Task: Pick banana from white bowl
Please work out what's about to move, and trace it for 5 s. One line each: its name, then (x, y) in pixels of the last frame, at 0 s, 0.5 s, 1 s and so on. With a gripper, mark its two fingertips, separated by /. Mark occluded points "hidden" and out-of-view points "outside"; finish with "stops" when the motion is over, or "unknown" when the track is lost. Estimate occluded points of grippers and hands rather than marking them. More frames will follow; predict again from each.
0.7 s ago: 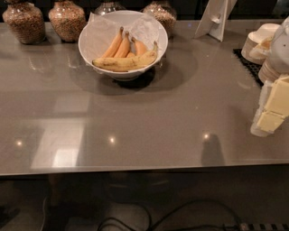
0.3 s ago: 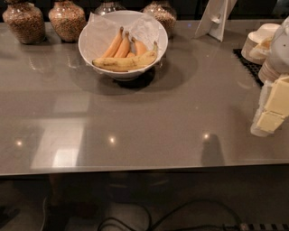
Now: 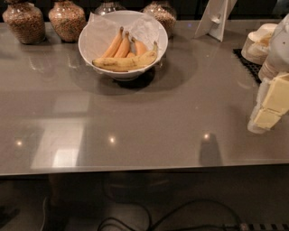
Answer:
robot gripper: (255, 130)/(250, 51) (229, 110)/(228, 33) (203, 88)/(202, 14) (177, 67)/(173, 1) (167, 60)/(162, 0) (163, 59)/(156, 0) (153, 53)/(144, 11) (144, 51)/(135, 25) (142, 56)/(134, 34) (140, 60)/(133, 41) (140, 63)/(132, 44)

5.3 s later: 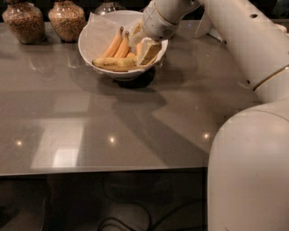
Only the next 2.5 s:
robot gripper: (139, 65)/(131, 45) (137, 68)/(129, 49) (135, 69)/(126, 50) (135, 70)/(126, 53) (134, 70)/(126, 55) (133, 70)/(127, 56)

